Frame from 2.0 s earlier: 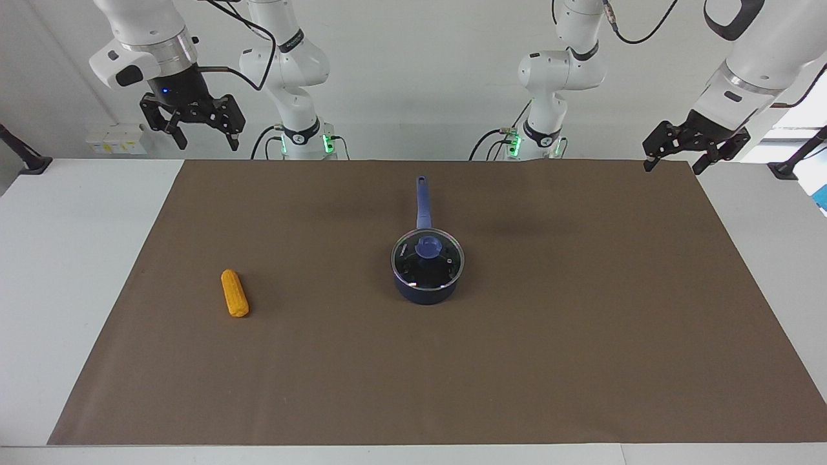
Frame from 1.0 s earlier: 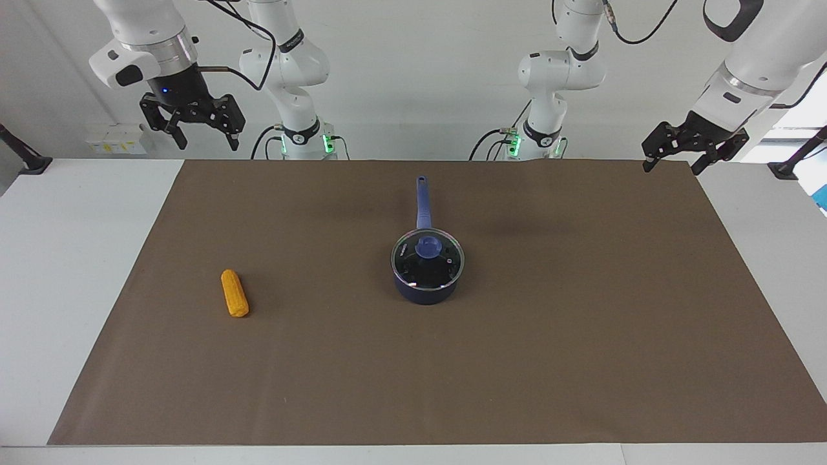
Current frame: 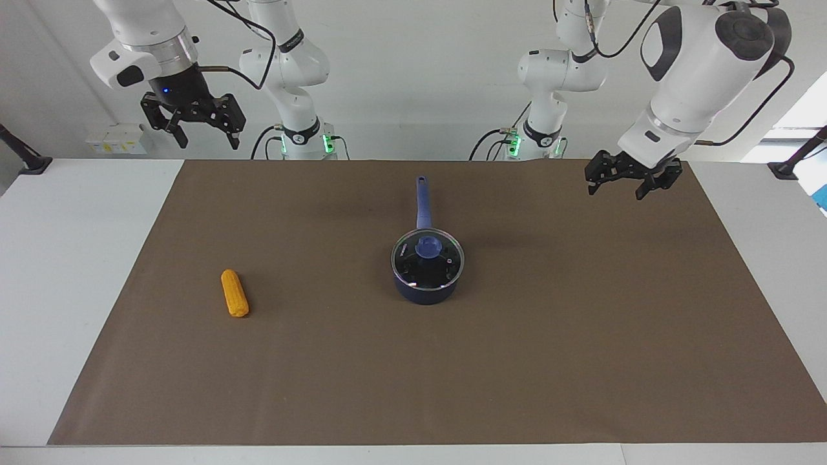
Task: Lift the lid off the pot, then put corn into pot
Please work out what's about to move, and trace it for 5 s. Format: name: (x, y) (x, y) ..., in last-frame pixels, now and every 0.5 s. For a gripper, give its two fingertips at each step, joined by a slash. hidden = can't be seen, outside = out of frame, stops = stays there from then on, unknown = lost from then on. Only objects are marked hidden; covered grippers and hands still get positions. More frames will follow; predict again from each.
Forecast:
yellow corn cob: (234, 293) (234, 293) (234, 293) (234, 293) (234, 293) (234, 293) (234, 293) (235, 296) (230, 279) (250, 248) (317, 232)
glass lid with blue knob: (428, 258) (428, 258) (428, 258) (428, 258) (428, 258) (428, 258) (428, 258) (435, 255) (469, 254) (539, 273) (579, 262)
robot's left gripper: (593, 192)/(638, 196) (536, 211)/(579, 214) (480, 230)/(520, 229) (435, 242)/(472, 239) (412, 245)/(450, 244) (412, 251)/(442, 251) (415, 253)/(441, 253) (421, 244)/(448, 244) (457, 244)/(484, 242) (530, 266)/(557, 263) (579, 260)/(606, 258)
robot's right gripper: (186, 144)/(234, 146) (187, 142)/(235, 142) (191, 177)/(238, 173) (198, 255)/(241, 242) (208, 293)/(246, 273) (214, 310)/(247, 288) (221, 308)/(250, 288) (228, 304)/(241, 297) (224, 282)/(240, 277) (243, 246)/(260, 243) (311, 230)/(327, 229)

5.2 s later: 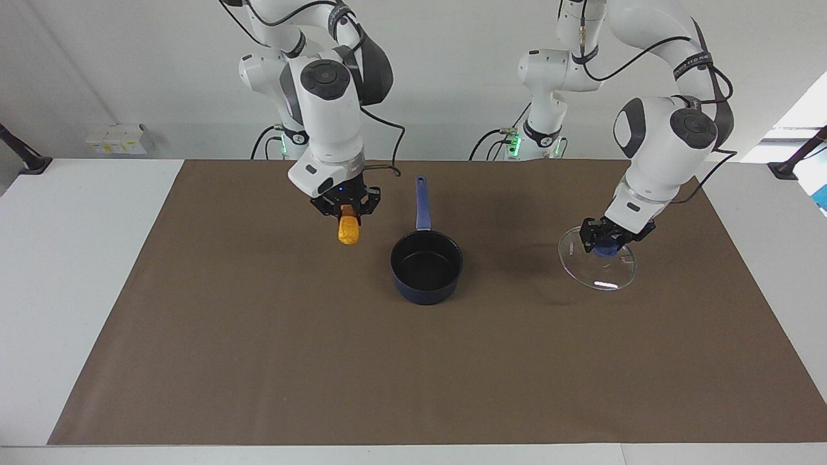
yellow corn cob: (348, 225) (406, 239) (422, 257) (426, 265) (428, 267) stops
glass lid with blue knob: (597, 257) (607, 243) stops
robot's left gripper: (589, 251)/(615, 249) (601, 236)/(624, 236) (598, 238)/(620, 237) (595, 235)/(627, 235) (597, 235)/(633, 235) (602, 218)/(642, 220) (617, 192)/(660, 195) (626, 177)/(670, 180) stops
robot's right gripper: (342, 223)/(358, 223) (399, 239)/(415, 239) (419, 262)/(433, 261) (417, 266)/(431, 264) (420, 268)/(434, 266) (421, 269)/(434, 267) (412, 268)/(443, 263) (398, 262)/(437, 257) (332, 246)/(375, 245) (269, 207)/(313, 212) (242, 167)/(286, 175)

